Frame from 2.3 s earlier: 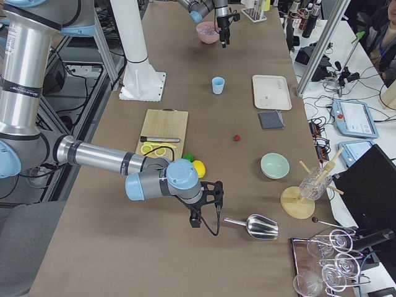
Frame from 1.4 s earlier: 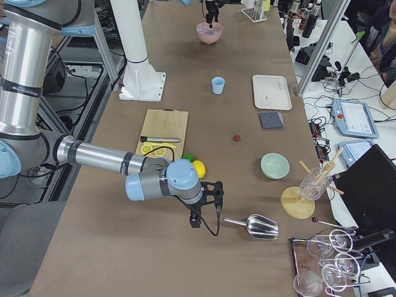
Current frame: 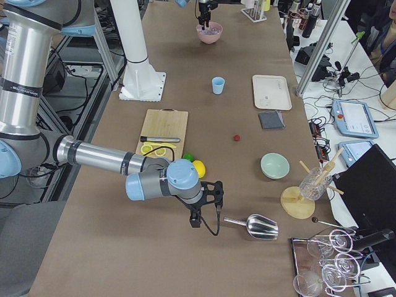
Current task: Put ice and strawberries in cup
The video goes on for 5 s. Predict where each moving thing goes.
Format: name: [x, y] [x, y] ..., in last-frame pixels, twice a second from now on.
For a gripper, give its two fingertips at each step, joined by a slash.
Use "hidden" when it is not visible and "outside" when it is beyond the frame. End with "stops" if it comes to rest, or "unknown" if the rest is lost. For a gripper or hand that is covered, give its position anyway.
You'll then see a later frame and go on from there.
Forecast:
clear ice cube: hidden hidden hidden hidden hidden hidden hidden hidden hidden [207, 30] [215, 32]
robot's left gripper: [207, 30]/[203, 33] [206, 32]/[203, 34] [205, 33]/[202, 35] [205, 33]/[202, 35] [204, 34]/[201, 35] [204, 34]/[201, 36] [204, 35]/[201, 36] [203, 35]/[202, 36] [202, 35]/[200, 35] [208, 31]/[207, 31] [218, 30]/[217, 30]

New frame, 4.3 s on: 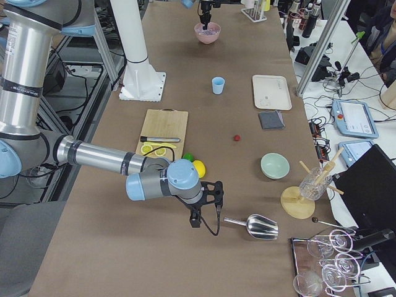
clear ice cube: [205, 30] [213, 31] [221, 33] [221, 50] [222, 61] [223, 68] [224, 75] hidden hidden hidden hidden
robot's left gripper: [206, 32]/[204, 32] [216, 29]/[214, 29] [223, 36]/[222, 36] [222, 54]/[222, 54] [223, 67]/[223, 67] [225, 72]/[225, 72] [225, 76]/[225, 76] [223, 78]/[223, 78] [222, 75]/[221, 76] [223, 57]/[220, 60] [226, 29]/[222, 35]

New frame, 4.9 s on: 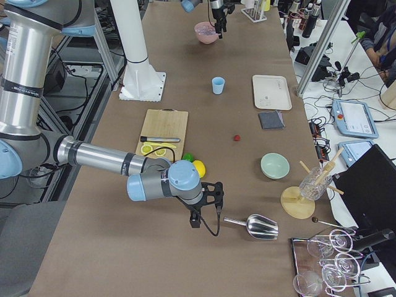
red strawberry: [237, 137] [237, 137] [237, 137] [237, 137] [237, 137] [237, 137] [237, 137] [237, 137] [238, 133] [237, 122] [232, 97]
robot's left gripper: [225, 35]/[221, 41] [228, 10]/[223, 16] [224, 8]/[218, 12] [224, 9]/[218, 13] [225, 10]/[219, 14] stops
robot's right gripper: [199, 200]/[199, 222] [209, 191]/[208, 213] [230, 162]/[228, 180] [236, 138]/[234, 153] [240, 134]/[237, 147] [241, 131]/[237, 143] [240, 132]/[237, 143] [239, 134]/[236, 144] [238, 135]/[236, 140] [241, 122]/[239, 126] [237, 94]/[236, 98]

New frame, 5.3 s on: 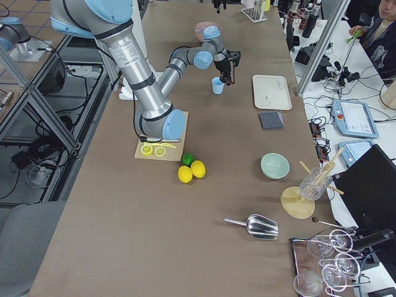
robot's left gripper: [224, 12]/[218, 16] [224, 12]/[218, 16] [225, 12]/[218, 16] [224, 12]/[218, 16] [221, 13]/[216, 16] [219, 9]/[213, 12] outside outside outside stops
robot's right gripper: [229, 82]/[228, 86] [220, 79]/[219, 82] [219, 79]/[218, 82] [218, 75]/[216, 85] [220, 88]/[217, 99] [224, 100]/[222, 111] [230, 120]/[232, 132] [219, 159]/[224, 176] [198, 191]/[199, 211] [191, 201]/[188, 223] [191, 201]/[188, 224]

